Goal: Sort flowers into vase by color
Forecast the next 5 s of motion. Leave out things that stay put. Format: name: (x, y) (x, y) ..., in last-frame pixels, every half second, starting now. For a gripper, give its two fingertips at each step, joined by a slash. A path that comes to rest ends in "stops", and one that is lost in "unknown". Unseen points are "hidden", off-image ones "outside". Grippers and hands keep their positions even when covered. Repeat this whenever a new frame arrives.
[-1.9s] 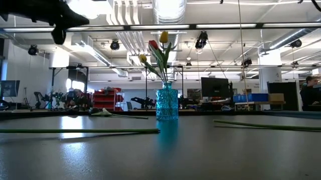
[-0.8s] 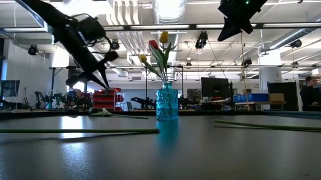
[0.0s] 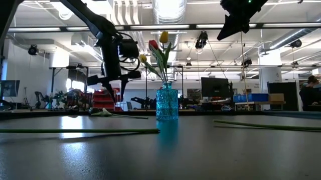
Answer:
dark purple tulip with leaves: (111, 114) (111, 114) (111, 114) (110, 114) (104, 107) (118, 50) (137, 20) (156, 22) (163, 31) (164, 38) (164, 45)
robot's left gripper: (115, 101)/(120, 100) (106, 110)/(112, 109) (104, 115)/(109, 113) (105, 118)/(108, 117) (107, 109)/(108, 109) (119, 58)/(119, 58) (140, 1)/(140, 1) (161, 8)/(161, 8) (167, 17)/(167, 17) (167, 30)/(167, 30) (164, 35)/(168, 34)
robot's right gripper: (218, 40)/(218, 40) (218, 39)/(218, 39) (218, 39)/(218, 39) (218, 39)/(218, 39) (218, 37)/(218, 37) (216, 35)/(216, 35) (215, 34)/(215, 34) (215, 34)/(215, 34) (215, 30)/(215, 30) stops

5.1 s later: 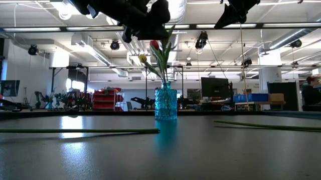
dark purple tulip with leaves: (165, 46) (164, 49) (164, 52) (163, 57) stops
robot's left gripper: (163, 37)/(168, 35) (160, 41)/(165, 38) (149, 24)/(154, 21) (111, 18)/(111, 18) (87, 10)/(87, 10) (79, 10)/(79, 10) (74, 8)/(74, 8) (71, 11)/(71, 11) (71, 12)/(71, 12) stops
robot's right gripper: (215, 28)/(215, 28) (215, 28)/(215, 28) (215, 28)/(215, 28) (216, 30)/(216, 30) (209, 39)/(209, 39) (269, 49)/(269, 49) outside outside outside outside (315, 59)/(309, 64)

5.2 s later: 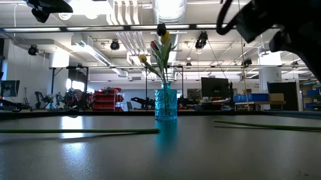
robot's left gripper: (73, 11)/(73, 11) (73, 12)/(73, 12) (73, 12)/(73, 12) (73, 13)/(73, 13) (77, 15)/(77, 15) (105, 8)/(105, 8) outside (270, 3)/(270, 3) (310, 43)/(310, 43) (312, 116)/(319, 114) (296, 131)/(304, 131)
robot's right gripper: outside outside outside outside (284, 36)/(283, 37) (302, 28)/(302, 28) (287, 26)/(287, 26) (278, 27)/(278, 27) (280, 35)/(280, 35) stops

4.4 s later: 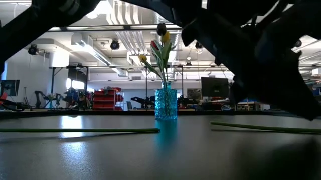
red tulip with leaves: (282, 129) (282, 129) (282, 121) (285, 88) (261, 41) (233, 24) (193, 1) hidden hidden hidden hidden
robot's left gripper: (312, 109)/(316, 108) (297, 130)/(308, 129) (285, 118)/(285, 118) (235, 73)/(235, 73) (215, 26)/(215, 26) (192, 18)/(192, 18) outside outside outside outside outside
robot's right gripper: (280, 34)/(280, 34) (280, 34)/(280, 34) (279, 33)/(279, 33) (273, 18)/(273, 18) outside outside outside outside outside outside outside

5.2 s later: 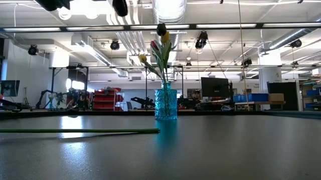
red tulip with leaves: hidden (165, 5) (168, 17) (166, 25) (165, 31) (162, 40) (159, 50) (154, 57) stops
robot's left gripper: outside outside outside outside (94, 1)/outside (94, 2)/outside (93, 3)/outside (93, 3)/outside (93, 4)/(93, 0) (90, 1)/outside (69, 0)/(69, 0)
robot's right gripper: outside outside (165, 5)/(165, 5) (164, 19)/(164, 19) (161, 25)/(161, 25) (158, 40)/(158, 40) (159, 54)/(159, 54) (156, 47)/(161, 48) (155, 29)/(161, 31) (154, 20)/(157, 28) (86, 9)/(91, 20)

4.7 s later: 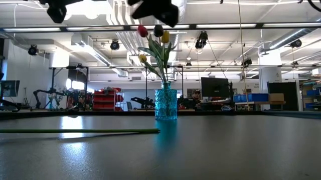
dark tulip with long bare stem: (68, 131) (68, 131) (68, 131) (68, 131) (68, 131) (68, 120) (68, 82) (86, 15) (149, 2) (103, 6) (123, 7)
robot's left gripper: outside (62, 1)/(62, 1) (60, 11)/(60, 11) (59, 10)/(59, 10) (59, 10)/(59, 10) (59, 9)/(59, 9) (57, 6)/(57, 6) outside outside outside outside
robot's right gripper: (135, 9)/(138, 19) (53, 14)/(62, 27) (32, 74)/(44, 81) (55, 115)/(64, 115) (48, 110)/(57, 112) (65, 130)/(68, 130) (82, 78)/(82, 78) (112, 14)/(112, 14) outside (116, 9)/(116, 9) (122, 6)/(122, 6)

